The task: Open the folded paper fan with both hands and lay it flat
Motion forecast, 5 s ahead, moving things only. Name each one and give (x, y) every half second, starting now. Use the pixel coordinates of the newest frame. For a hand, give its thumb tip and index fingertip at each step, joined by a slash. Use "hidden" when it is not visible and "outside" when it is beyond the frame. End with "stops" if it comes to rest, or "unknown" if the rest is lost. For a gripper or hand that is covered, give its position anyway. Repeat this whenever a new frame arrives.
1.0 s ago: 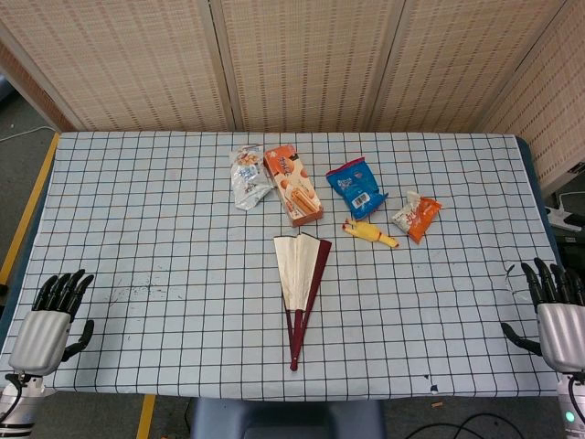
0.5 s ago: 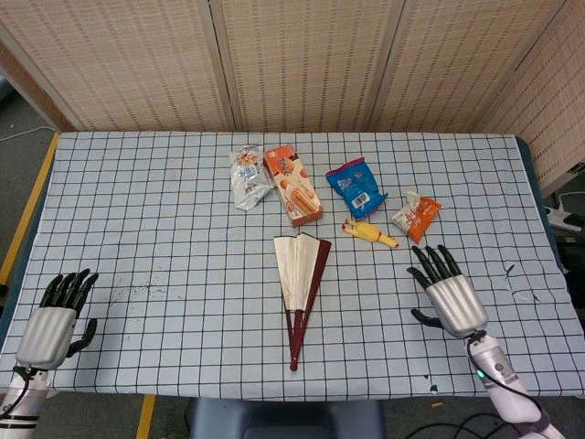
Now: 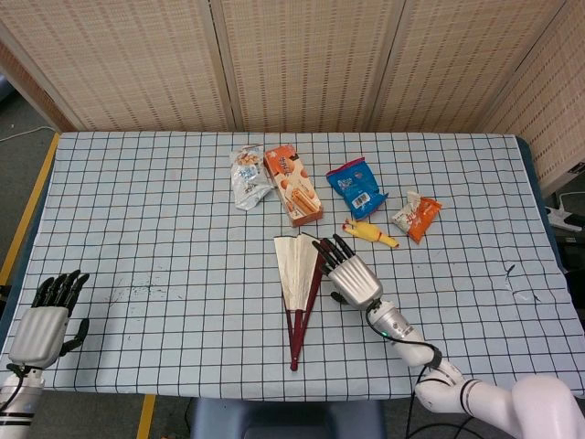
paper folding fan with dark red ribs: (300, 284) (294, 284) (294, 277) (271, 278) (233, 262) (212, 247) (198, 245) (195, 242) (195, 240) (199, 246) (215, 255)
left robot hand: (86, 319)/(89, 274) (83, 319)/(86, 273) (85, 319)/(88, 274) (107, 313)/(116, 286) (154, 295)/(148, 254) (184, 273)/(175, 233) (205, 264)/(193, 226) (197, 257)/(180, 227) (173, 254)/(160, 235) (136, 257)/(131, 244) (127, 271)/(124, 258)
right robot hand: (332, 294)/(321, 267) (308, 293)/(296, 270) (303, 284)/(291, 263) (282, 267)/(278, 257) (255, 244)/(252, 237) (238, 230)/(236, 222) (226, 229)/(224, 221) (227, 227)/(225, 219) (241, 230)/(238, 223) (267, 245)/(265, 237) (294, 269)/(291, 260)

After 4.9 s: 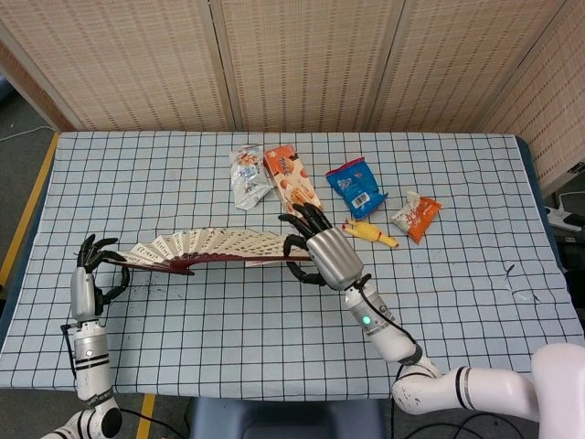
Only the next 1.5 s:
paper folding fan with dark red ribs: (208, 250) (239, 277) (269, 280) (276, 286)
left robot hand: (125, 267)/(124, 260) (133, 289)/(121, 252) (141, 303)/(132, 264) (122, 309)/(117, 268)
right robot hand: (288, 262)/(286, 254) (316, 294)/(311, 284) (342, 314)/(317, 275) (399, 317)/(377, 268)

